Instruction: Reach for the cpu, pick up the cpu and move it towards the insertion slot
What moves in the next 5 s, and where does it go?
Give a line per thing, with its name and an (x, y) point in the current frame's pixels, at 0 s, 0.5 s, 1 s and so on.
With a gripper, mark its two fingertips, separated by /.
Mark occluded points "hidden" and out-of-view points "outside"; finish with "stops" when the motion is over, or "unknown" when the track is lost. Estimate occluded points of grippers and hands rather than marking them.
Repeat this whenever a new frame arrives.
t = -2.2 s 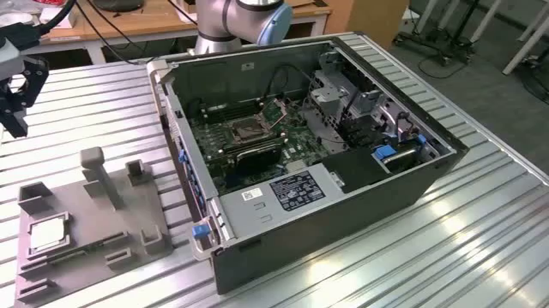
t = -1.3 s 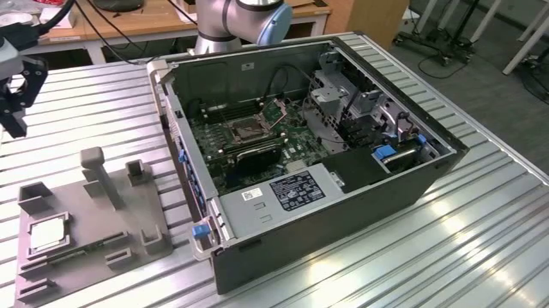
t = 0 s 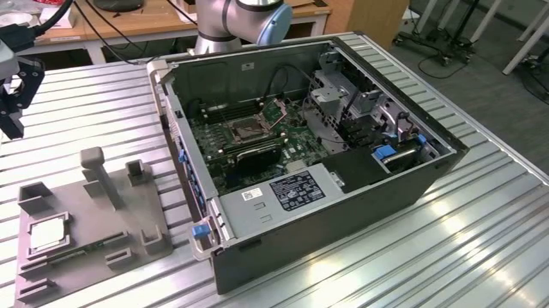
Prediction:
gripper: (121, 153)/(120, 153) (121, 153)/(120, 153) (120, 153)/(119, 153) (118, 153)/(118, 153) (117, 154)/(117, 154) (116, 154)/(115, 154) (114, 154)/(114, 154) (113, 154)/(113, 154) (112, 154)/(111, 154) stops

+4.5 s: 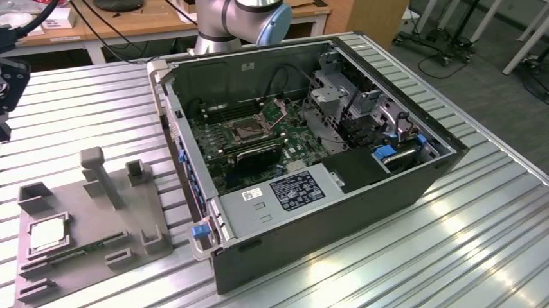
gripper: (110, 154)/(110, 154) (109, 155)/(108, 155) (106, 155)/(106, 155) (104, 155)/(104, 155) (103, 155)/(102, 155) (101, 155)/(101, 156) (100, 156)/(100, 156) (99, 156)/(98, 156) stops

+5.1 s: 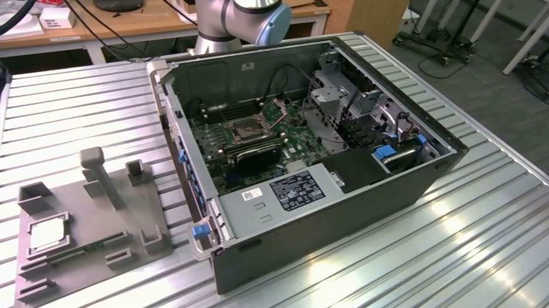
gripper: (94, 157)/(94, 157) (93, 157)/(92, 157) (91, 157)/(91, 157) (89, 157)/(89, 157) (88, 157)/(87, 157) (86, 158)/(86, 158) (85, 158)/(85, 158) (84, 158)/(83, 158) stops

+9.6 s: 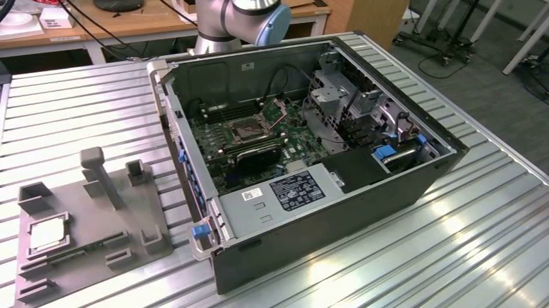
gripper: (80, 161)/(79, 161) (86, 161)/(72, 162) (89, 160)/(69, 163) (89, 160)/(69, 163) (92, 159)/(66, 163) stops

